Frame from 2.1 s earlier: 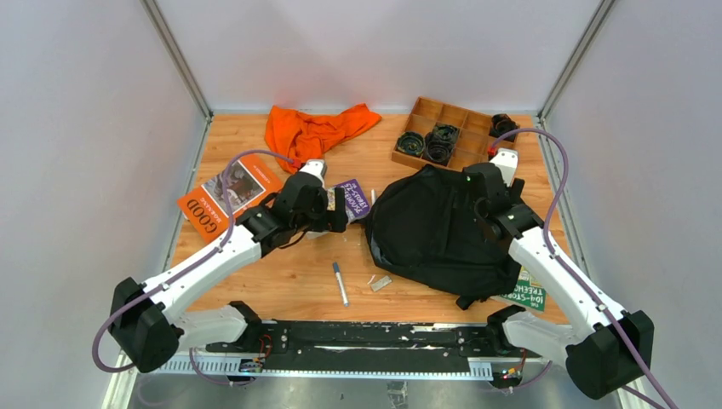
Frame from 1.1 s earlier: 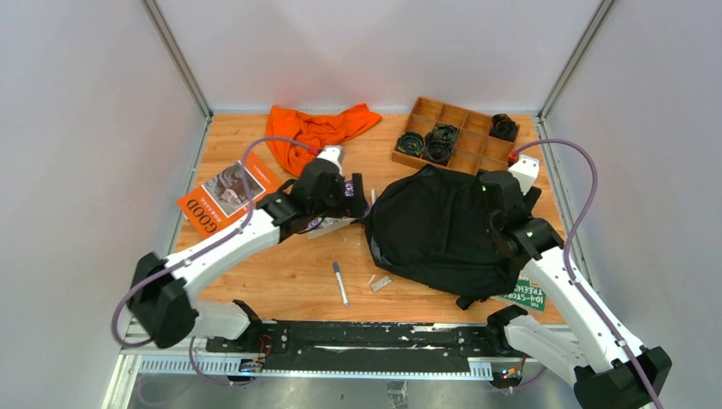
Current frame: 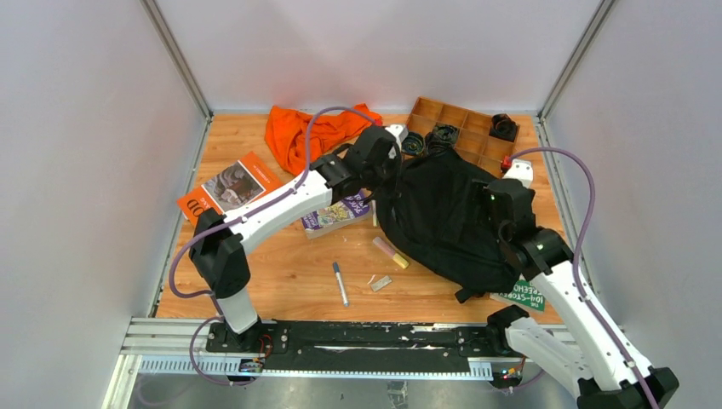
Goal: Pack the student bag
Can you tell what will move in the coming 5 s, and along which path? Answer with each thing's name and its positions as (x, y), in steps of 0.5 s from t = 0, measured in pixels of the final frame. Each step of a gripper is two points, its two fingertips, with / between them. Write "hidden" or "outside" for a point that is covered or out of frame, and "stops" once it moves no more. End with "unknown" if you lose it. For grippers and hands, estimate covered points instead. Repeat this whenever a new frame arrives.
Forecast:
black backpack: (450, 221) (455, 217) (459, 215) (470, 197) (475, 188) (469, 181) stops
robot's left gripper: (405, 190)/(405, 190) (412, 184)/(412, 184) (414, 191)/(414, 191) (421, 175)/(421, 175) (430, 172)/(430, 172) (421, 169)/(431, 171) (392, 154)/(423, 163) (362, 185)/(392, 195) (357, 192)/(387, 201) stops
robot's right gripper: (469, 204)/(502, 210) (460, 211)/(485, 222) (464, 199)/(464, 199) (478, 157)/(478, 157) (489, 143)/(489, 143) (476, 150)/(483, 152) (470, 164)/(493, 170) (490, 243)/(512, 256) (495, 265)/(514, 279) (511, 265)/(512, 265) (518, 265)/(518, 265)

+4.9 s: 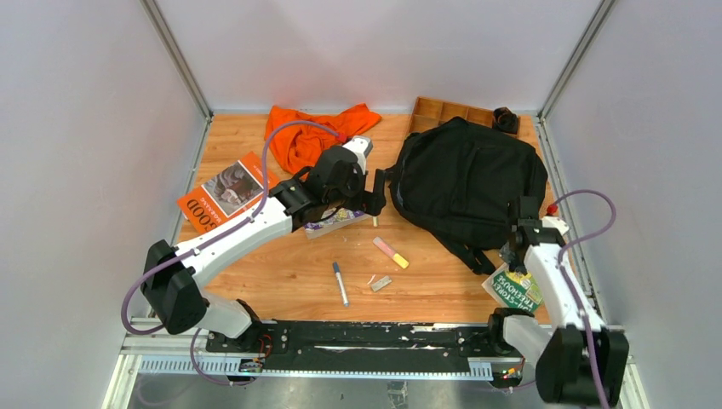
green Treehouse book: (523, 279) (508, 243) (482, 203) (399, 197) (382, 235) (385, 241) (390, 240) (394, 229) (393, 216) (389, 203) (385, 190)
robot's left gripper: (354, 192)/(385, 201) (354, 192)/(384, 201) (339, 175)/(371, 184) (318, 171)/(345, 174) (336, 184)/(355, 175) (345, 219)/(358, 204) (354, 220)/(365, 203) (345, 207)/(354, 188) (352, 215)/(360, 198) (370, 210)/(371, 207) (364, 185)/(365, 184)
robot's right gripper: (515, 265)/(515, 265) (530, 250)/(531, 250) (504, 190)/(504, 190) (418, 191)/(418, 191) (393, 211)/(393, 211) (397, 220)/(397, 220) (397, 219)/(397, 219) (415, 203)/(415, 203) (413, 196)/(413, 196) (410, 195)/(411, 195) (395, 219)/(408, 204)

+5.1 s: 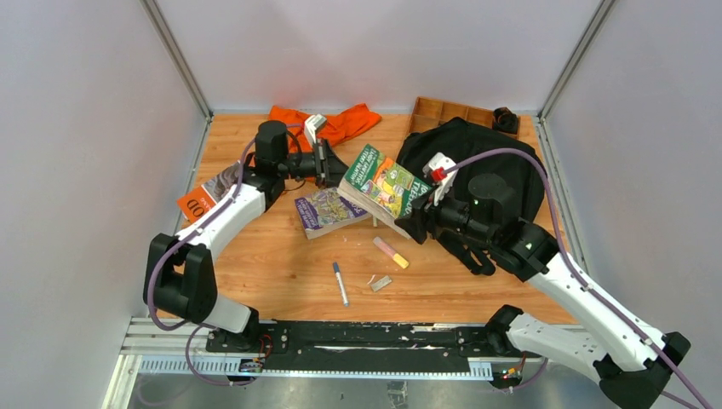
green Treehouse book: (385, 189) (375, 172) (375, 167) (375, 163) (377, 162) (390, 170) (386, 172) (364, 167) (328, 174) (324, 187) (325, 189)
robot's left gripper: (361, 180)/(362, 180) (348, 165)/(349, 165) (347, 161)/(347, 161) (346, 158)/(346, 158) (345, 158)/(346, 157) (339, 168)/(341, 157) (343, 172)/(345, 163) (348, 171)/(348, 169) (302, 171)/(304, 168) (299, 182)/(302, 180) (300, 186)/(302, 184)
robot's right gripper: (395, 220)/(410, 203) (433, 178)/(445, 185) (415, 175)/(413, 184) (405, 180)/(403, 188) (399, 177)/(398, 178) (421, 182)/(419, 183) (414, 185)/(412, 185) (405, 186)/(402, 188) (407, 171)/(428, 171) (403, 190)/(426, 189) (397, 186)/(420, 186)

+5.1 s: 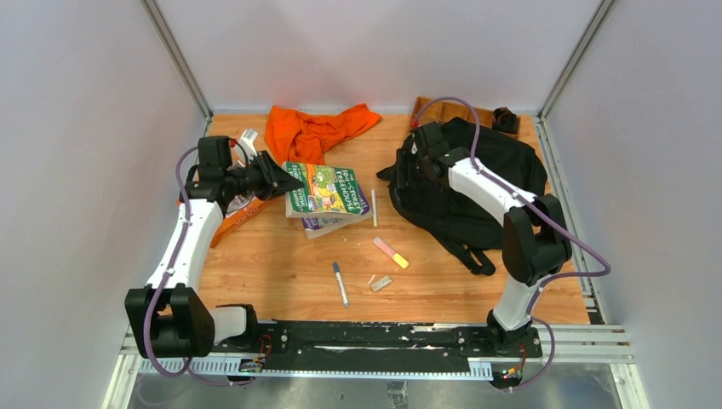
black backpack: (468, 184) (463, 191) (456, 206) (456, 221) (458, 224) (458, 225) stops
green Treehouse book: (325, 190) (342, 188) (372, 181) (393, 180) (408, 203) (415, 198) hidden hidden hidden hidden hidden
robot's left gripper: (300, 186)/(302, 184) (307, 186)/(309, 184) (356, 177)/(359, 176) (376, 162)/(379, 160) (385, 196)/(388, 194) (420, 198)/(422, 196) (446, 214)/(449, 212) (427, 217)/(445, 213) (396, 199)/(418, 205) (305, 192)/(330, 190) (285, 211)/(311, 205)
robot's right gripper: (399, 185)/(418, 185) (416, 178)/(416, 178) (443, 179)/(443, 179) (446, 199)/(446, 199) (442, 198)/(442, 198) (434, 199)/(434, 199) (428, 199)/(428, 199) (431, 197)/(431, 197) (437, 196)/(437, 196) (431, 211)/(431, 211) (431, 210)/(431, 210)

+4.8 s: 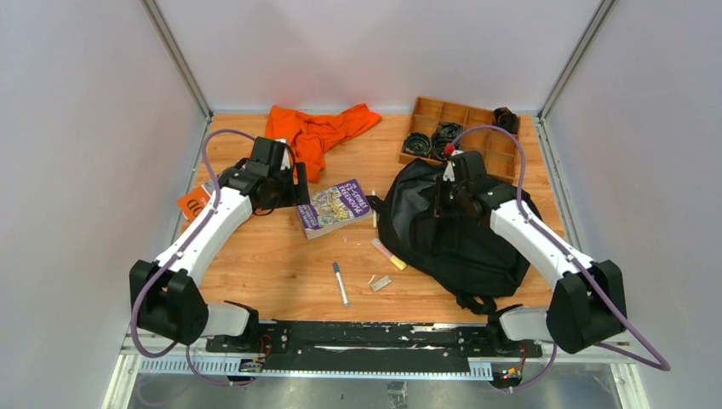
purple Treehouse book: (334, 208) (334, 208) (336, 207) (312, 193) (310, 185) (325, 181) (340, 178) (353, 191) (360, 213) (360, 228) (357, 238)
robot's left gripper: (282, 204)/(309, 200) (297, 231)/(318, 221) (307, 219)/(307, 219) (285, 191)/(286, 191) (292, 170)/(292, 170) (311, 156)/(311, 156) (313, 157)/(313, 157) (297, 155)/(315, 156) (303, 181)/(320, 187) (312, 187)/(322, 199) (323, 189)/(331, 198)
robot's right gripper: (430, 210)/(430, 210) (430, 213)/(430, 213) (429, 214)/(429, 214) (415, 194)/(443, 190) (377, 181)/(388, 183) (375, 178)/(381, 180) (371, 182)/(365, 180) (373, 192)/(371, 192) (389, 218)/(387, 215) (384, 233)/(383, 230) (382, 240)/(381, 236)

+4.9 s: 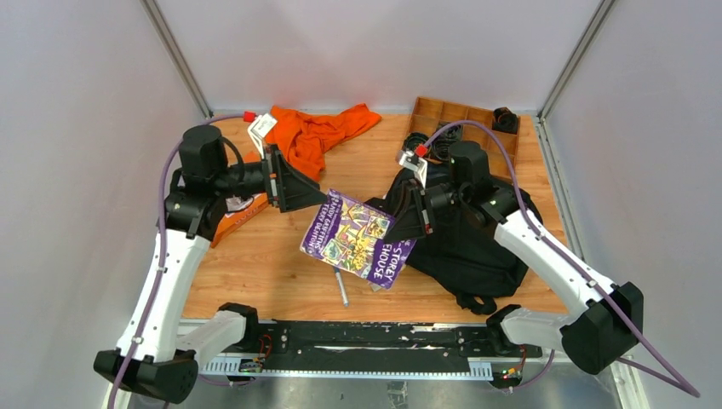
purple Treehouse book: (358, 238) (352, 234) (348, 227) (316, 208) (316, 211) (322, 214) (362, 195) (387, 194) (410, 205) (429, 215) (432, 218)
robot's left gripper: (320, 187)/(328, 197) (327, 205)/(330, 212) (325, 209)/(326, 212) (298, 196)/(303, 196) (295, 197)/(300, 196) (305, 204)/(309, 203) (339, 183)/(343, 182) (367, 179)/(371, 178) (402, 193)/(404, 191) (426, 209)/(429, 208) (422, 217)/(438, 209)
robot's right gripper: (383, 239)/(382, 236) (379, 235)/(378, 232) (372, 223)/(372, 212) (395, 192)/(420, 192) (390, 192)/(416, 192) (409, 195)/(409, 195) (432, 184)/(432, 184) (428, 186)/(428, 186) (422, 185)/(422, 185) stops

